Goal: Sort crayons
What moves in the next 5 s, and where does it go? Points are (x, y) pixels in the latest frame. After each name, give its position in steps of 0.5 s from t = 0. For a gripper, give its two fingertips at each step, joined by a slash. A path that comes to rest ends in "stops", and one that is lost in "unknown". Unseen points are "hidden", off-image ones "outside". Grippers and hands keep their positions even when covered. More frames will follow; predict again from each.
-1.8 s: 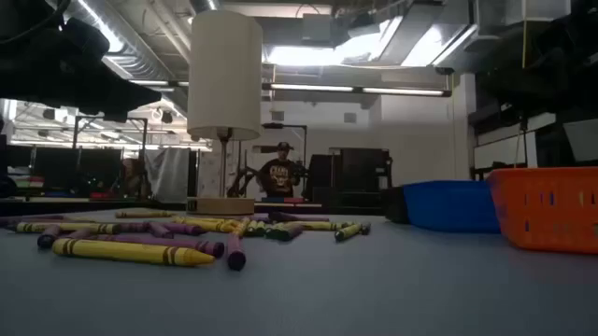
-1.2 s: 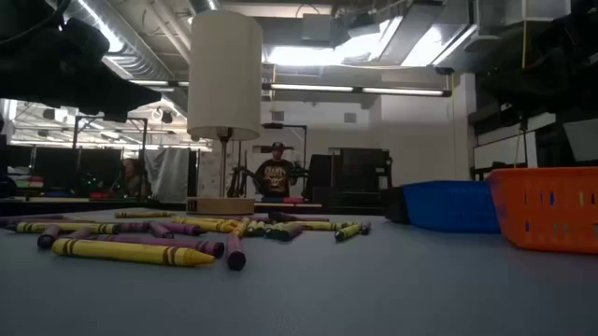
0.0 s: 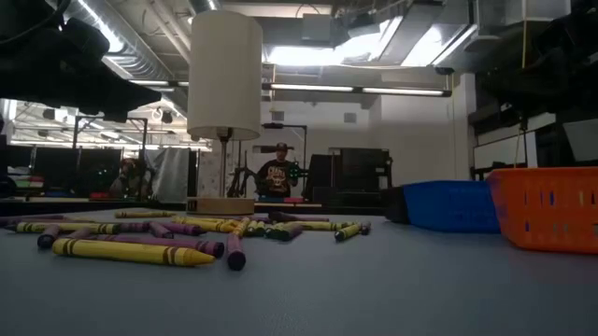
yellow crayon: (146, 215) (146, 215) (146, 215) (146, 215) (146, 215) (146, 215) (146, 215) (148, 214) (163, 192) (216, 142) (305, 85)
robot's left gripper: (161, 98)/(161, 98) (166, 96)/(165, 93) (175, 99)/(175, 92) (171, 163)/(175, 161) (161, 190)/(165, 191) (155, 211)/(160, 212) (152, 221)/(155, 222) (153, 222)/(153, 222) (172, 206)/(173, 206) (219, 133)/(220, 133) (314, 74)/(314, 73)

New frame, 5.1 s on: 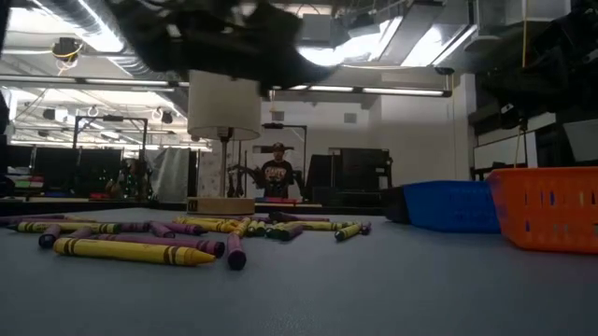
yellow crayon: (323, 74) (393, 113) (416, 138) hidden hidden hidden hidden hidden hidden hidden hidden
robot's left gripper: (334, 75)/(334, 75) (404, 109)/(405, 109) (430, 138)/(431, 137) (424, 141)/(430, 139) (419, 125)/(429, 122) (376, 88)/(381, 85) (289, 85)/(291, 79) (252, 100)/(251, 91) (246, 88)/(243, 77) stops
robot's right gripper: (489, 79)/(489, 79) (489, 79)/(489, 79) (489, 79)/(489, 79) (489, 79)/(489, 79) (489, 79)/(489, 79) (482, 74)/(482, 74) (482, 46)/(474, 57) (455, 31)/(446, 47) (386, 90)/(381, 100) (337, 156)/(335, 157) (328, 189)/(327, 187)

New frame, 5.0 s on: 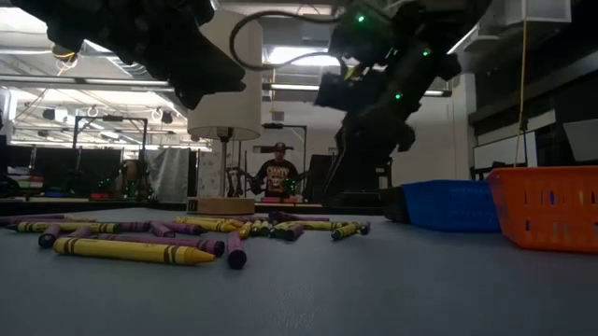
green crayon: (329, 226) (329, 226) (329, 226) (332, 226) (335, 215) (358, 174) (412, 166) (448, 160) (454, 153) (467, 141) hidden
blue plastic basket: (459, 206) (459, 206) (459, 206) (459, 206) (459, 206) (460, 206) (463, 206) (467, 206) (471, 206) (473, 206) (465, 206)
robot's right gripper: (328, 189)/(327, 187) (338, 224)/(336, 219) (341, 225)/(338, 222) (340, 225)/(340, 224) (338, 208)/(337, 208) (378, 160)/(377, 161) (448, 152)/(446, 153) (464, 148)/(462, 148) (473, 142)/(471, 142) (485, 129)/(483, 129) (493, 165)/(491, 165)

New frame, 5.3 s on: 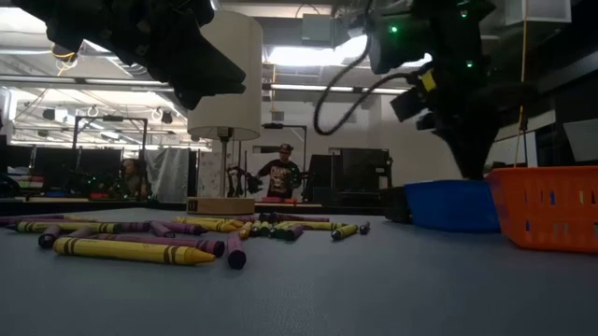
purple crayon: (32, 220) (32, 220) (32, 220) (32, 220) (32, 220) (32, 220) (36, 221) (42, 221) (54, 220) (143, 152) (260, 45)
blue plastic basket: (461, 206) (448, 205) stops
robot's left gripper: (246, 89)/(243, 79) (246, 89)/(243, 79) (213, 138)/(209, 129) (92, 200)/(82, 193) (56, 214)/(43, 211) (49, 216)/(35, 216) (32, 225)/(15, 227) (29, 227)/(19, 228) (25, 226)/(24, 227) (104, 173)/(103, 173) (259, 36)/(259, 35)
robot's right gripper: (471, 178)/(469, 177) (455, 178)/(448, 178) (468, 175)/(456, 174) (465, 154)/(452, 155) (472, 141)/(459, 143) (473, 107)/(461, 112) (500, 115)/(487, 123) (494, 108)/(482, 117) stops

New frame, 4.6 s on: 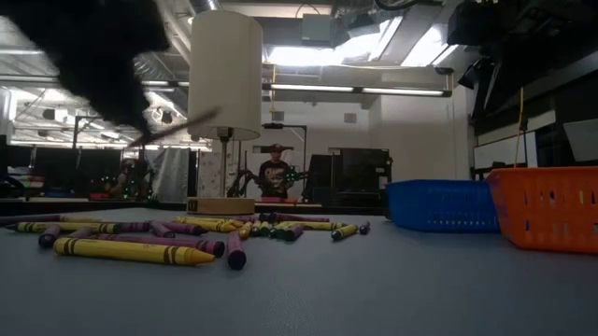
purple crayon: (174, 128) (292, 15) (425, 16) (558, 17) (560, 24) hidden hidden hidden hidden hidden hidden
robot's left gripper: (164, 134)/(163, 134) (287, 32)/(287, 31) (444, 50)/(445, 49) (555, 47)/(557, 46) (554, 54)/(561, 49) (544, 65)/(569, 49) (527, 76)/(549, 63) (487, 72)/(500, 63) (405, 119)/(416, 116) (380, 190)/(392, 191) (372, 197)/(384, 197)

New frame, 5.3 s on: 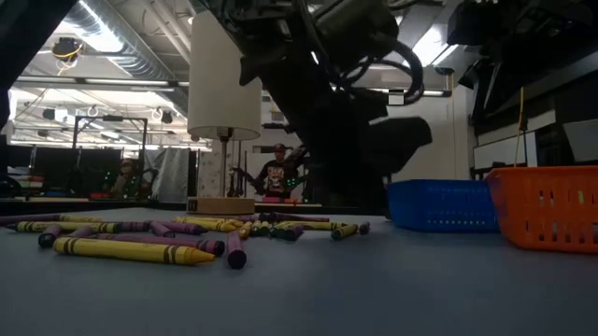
purple crayon: (364, 228) (361, 228) (360, 227) (360, 220) (368, 185) (407, 130) (478, 69) (497, 88) (516, 106) hidden hidden
green crayon: (345, 231) (319, 231) stops
robot's left gripper: (369, 211)/(382, 213) (363, 226)/(375, 229) (366, 229)/(368, 229) (368, 226)/(369, 226) (381, 183)/(382, 183) (429, 123)/(430, 123) (508, 49)/(509, 48) (541, 77)/(543, 76) (541, 86)/(543, 85) (528, 95)/(552, 78) (491, 85)/(507, 73)
robot's right gripper: (491, 107)/(479, 115) (490, 107)/(479, 116) (491, 107)/(479, 116) (491, 107)/(479, 116) (491, 107)/(479, 116) (489, 107)/(478, 115) (480, 102)/(470, 110) stops

